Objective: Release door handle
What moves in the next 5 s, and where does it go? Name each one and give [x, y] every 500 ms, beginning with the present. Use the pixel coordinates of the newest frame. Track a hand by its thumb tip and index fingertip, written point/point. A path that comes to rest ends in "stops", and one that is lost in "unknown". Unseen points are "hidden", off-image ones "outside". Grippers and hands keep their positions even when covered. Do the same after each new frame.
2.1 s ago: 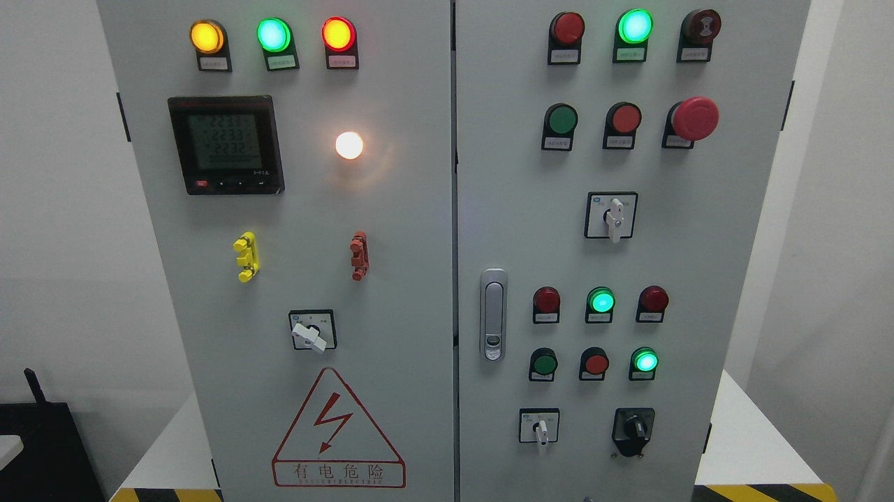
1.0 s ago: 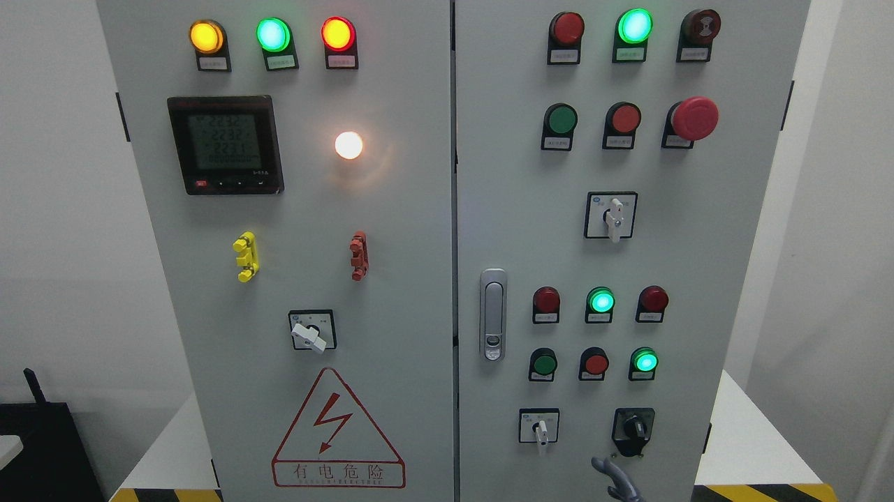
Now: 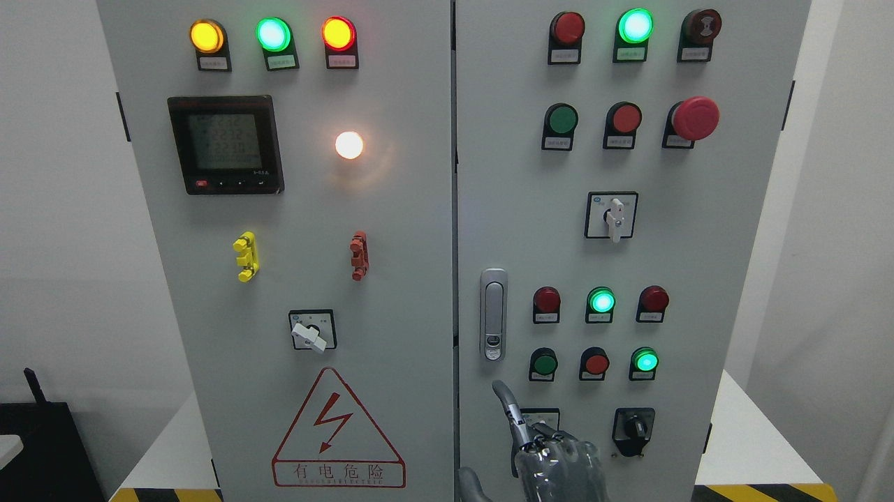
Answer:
robot hand: [465, 470]/[497, 385] [461, 450]/[490, 368] [458, 439]/[487, 361] [461, 430]/[490, 354] [468, 428]/[494, 351] [468, 429]/[494, 351] [468, 430]/[494, 351] [468, 430]/[495, 350] [468, 427]/[496, 348] [468, 424]/[497, 346] [465, 433]/[488, 380]

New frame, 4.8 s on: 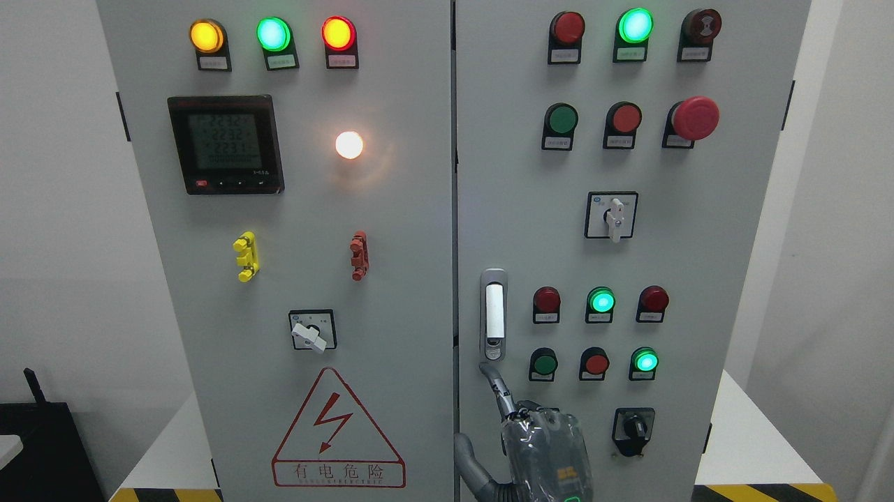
robot hand: [461, 436]/[485, 365] [470, 427]/[492, 403] [475, 416]/[505, 431] [473, 387]/[513, 417] [472, 359]/[515, 395] [470, 350]/[514, 383] [471, 345]/[514, 376] [474, 342]/[516, 373] [479, 338]/[518, 371] [484, 334]/[520, 371] [488, 332]/[524, 372]

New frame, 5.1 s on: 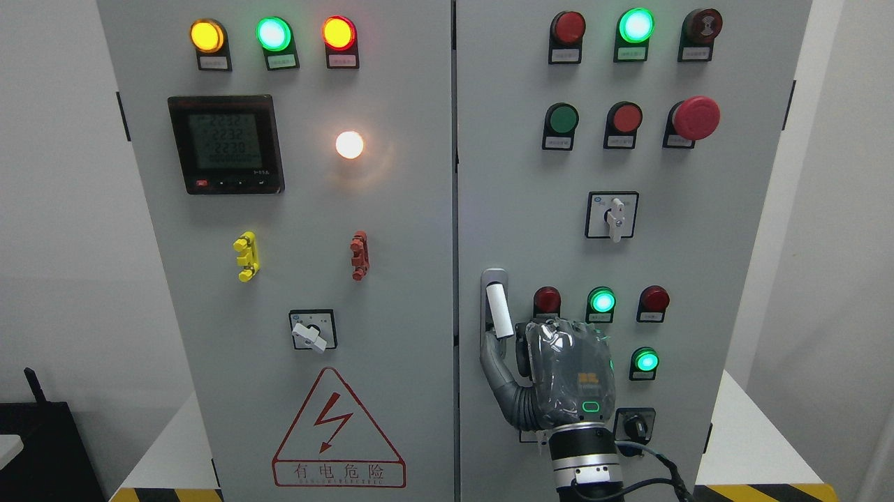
silver door handle: [499, 310] [501, 310] [504, 308] [506, 308] [508, 306] [509, 305] [510, 304] stops
robot hand: [489, 332]/[525, 372] [493, 330]/[529, 372] [499, 330]/[534, 371] [505, 329]/[536, 371] [509, 327]/[540, 370] [513, 326]/[544, 369] [517, 323]/[548, 368] [520, 322]/[551, 365] [522, 320]/[552, 362] [524, 317]/[555, 358] [526, 315]/[558, 354]

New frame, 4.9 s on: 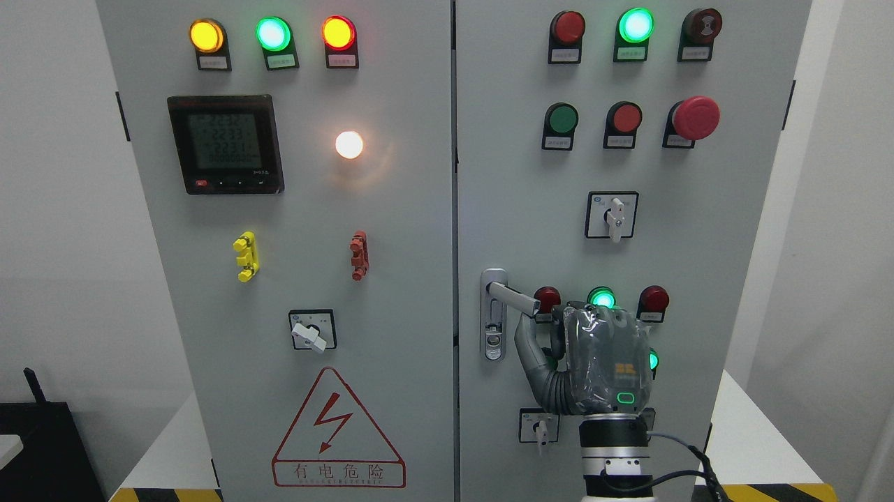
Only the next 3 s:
robot hand: [525, 315]/[557, 354] [527, 314]/[559, 352] [529, 312]/[562, 350] [539, 357]/[567, 385] [549, 402]/[573, 420] [587, 411]/[599, 397] [622, 402]/[623, 360]

